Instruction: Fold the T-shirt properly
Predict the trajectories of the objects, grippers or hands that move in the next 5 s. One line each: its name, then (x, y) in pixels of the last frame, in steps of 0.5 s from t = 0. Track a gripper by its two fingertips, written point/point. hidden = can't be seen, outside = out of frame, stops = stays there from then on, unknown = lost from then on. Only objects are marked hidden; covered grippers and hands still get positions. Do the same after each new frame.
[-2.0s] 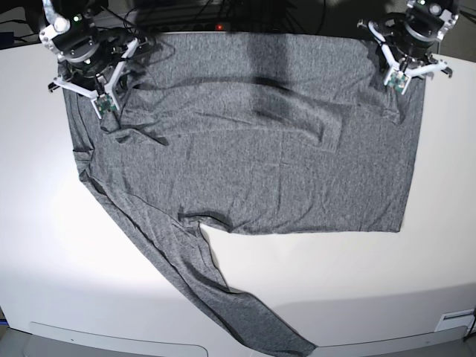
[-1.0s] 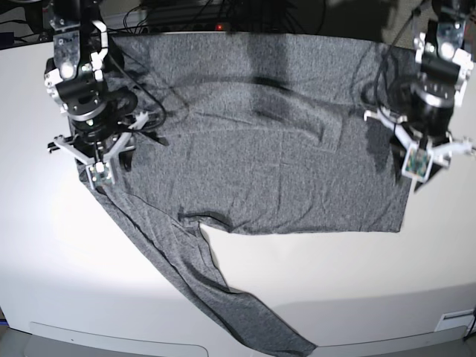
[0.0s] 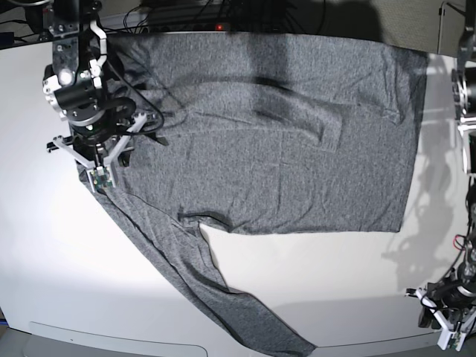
robot's left gripper: (430, 325)/(420, 323) (423, 284)/(414, 283) (419, 286)/(411, 286) (424, 287)/(404, 288) (422, 275)/(403, 275) (416, 235)/(396, 232) (390, 223)/(371, 220) (385, 225)/(366, 222) (386, 229)/(367, 226) (384, 228)/(384, 228) (393, 232)/(381, 229)
robot's right gripper: (128, 172)/(115, 176) (137, 155)/(114, 163) (139, 158)/(112, 167) (139, 158)/(112, 167) (139, 158)/(112, 167) (138, 151)/(111, 160) (137, 147)/(110, 155) stops

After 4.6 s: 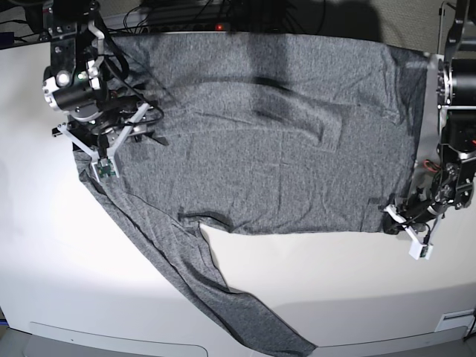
grey long-sleeved T-shirt: (242, 147) (242, 147) (242, 147) (242, 147) (242, 147) (242, 147) (242, 147) (239, 150) (238, 150) (236, 142) (234, 134)
robot's left gripper: (384, 230)/(384, 230) (393, 224)/(381, 221) (392, 221)/(389, 221) (394, 219)/(393, 219) (392, 221)/(392, 221) (393, 221)/(392, 221) (393, 221)/(392, 221) (391, 237)/(390, 237) (395, 228)/(394, 228) (401, 216)/(400, 216) (415, 188)/(414, 188)
robot's right gripper: (137, 147)/(110, 156) (136, 144)/(110, 153) (135, 140)/(109, 149) (140, 160)/(113, 169) (128, 200)/(104, 203) (128, 225)/(107, 226) (120, 219)/(112, 219) (111, 231)/(110, 231) (120, 222)/(119, 222) (110, 205)/(108, 205) (88, 176)/(86, 176)

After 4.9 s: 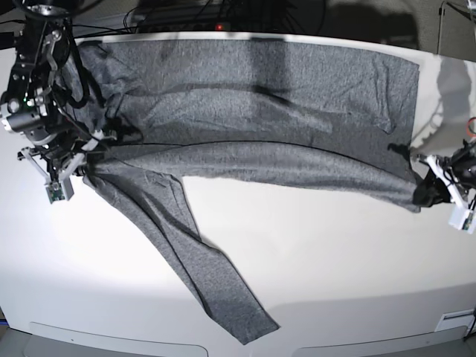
grey long-sleeved T-shirt: (235, 135) (232, 127) (230, 121) (229, 120) (229, 119) (229, 119) (229, 120) (231, 122) (233, 140) (235, 155) (235, 155)
robot's left gripper: (415, 201)/(415, 201) (417, 153)/(416, 153) (413, 125)/(412, 125) (413, 112)/(413, 111) (413, 113)/(412, 113) (417, 122)/(407, 116) (384, 122)/(374, 118) (384, 116)/(373, 113) (384, 144)/(375, 143) stops
robot's right gripper: (90, 181)/(88, 181) (78, 155)/(76, 156) (81, 128)/(79, 129) (80, 119)/(78, 120) (83, 106)/(72, 110) (104, 123)/(88, 128) (116, 139)/(101, 142) (124, 133)/(111, 134) (126, 150)/(113, 151) (137, 172)/(125, 171) (125, 155)/(114, 155)

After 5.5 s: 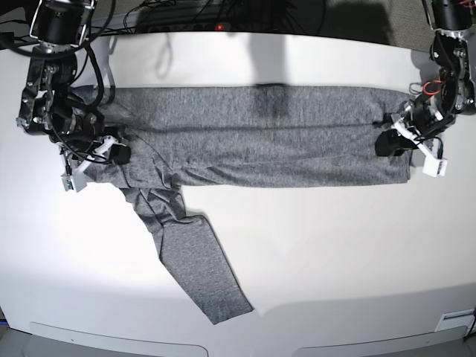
grey long-sleeved T-shirt: (234, 154) (228, 145) (228, 145) (228, 145) (229, 144) (232, 141) (234, 139) stops
robot's left gripper: (384, 141)/(376, 141) (386, 149)/(377, 147) (387, 153)/(377, 151) (385, 153)/(376, 151) (385, 152)/(375, 150) (385, 151)/(375, 149) (383, 152)/(373, 150) (381, 151)/(372, 149) (381, 151)/(372, 149) (383, 157)/(373, 155) (397, 213)/(387, 211)
robot's right gripper: (128, 147)/(117, 147) (121, 165)/(108, 168) (134, 258)/(120, 259) (189, 286)/(176, 284) (237, 248)/(224, 249) (300, 196)/(289, 200) (290, 262)/(278, 267) (285, 252)/(271, 257) (315, 201)/(305, 210) (324, 211)/(314, 222) (249, 277)/(235, 280)

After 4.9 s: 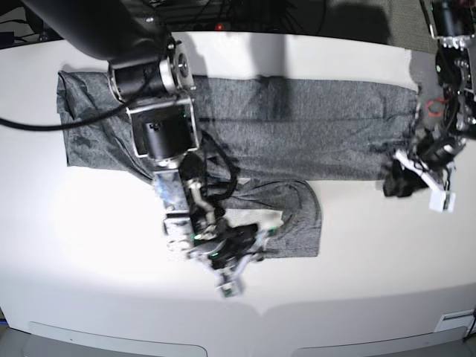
robot's left gripper: (393, 191)/(383, 190) (334, 235)/(323, 229) (263, 254)/(253, 245) (278, 233)/(269, 226) (288, 240)/(278, 233) (280, 229)/(279, 228) (285, 227)/(284, 226) stops
robot's right gripper: (279, 261)/(265, 266) (163, 252)/(149, 252) (105, 213)/(92, 212) (76, 219)/(64, 218) (85, 219)/(74, 218) (85, 221)/(73, 220) (118, 226)/(107, 226) (162, 202)/(151, 208) (159, 198)/(148, 205) (158, 194)/(146, 201) (155, 187)/(144, 194)

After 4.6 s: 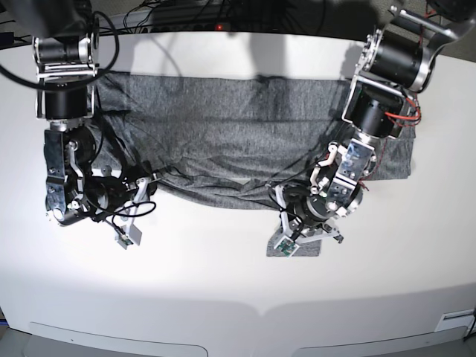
robot's left gripper: (285, 226)/(284, 226) (285, 226)/(284, 226) (285, 225)/(284, 225) (289, 242)/(288, 241) (326, 248)/(325, 247) (352, 226)/(352, 225) (383, 207)/(383, 207) (379, 204)/(378, 204) (364, 214)/(363, 214) stops
robot's right gripper: (158, 194)/(146, 201) (152, 188)/(142, 194) (145, 192)/(144, 192) (145, 198)/(145, 198) (129, 208)/(129, 209) (119, 174)/(119, 174) (114, 155)/(114, 155) (129, 146)/(129, 146) (168, 180)/(159, 189) (202, 150)/(196, 161) (198, 155)/(198, 155)

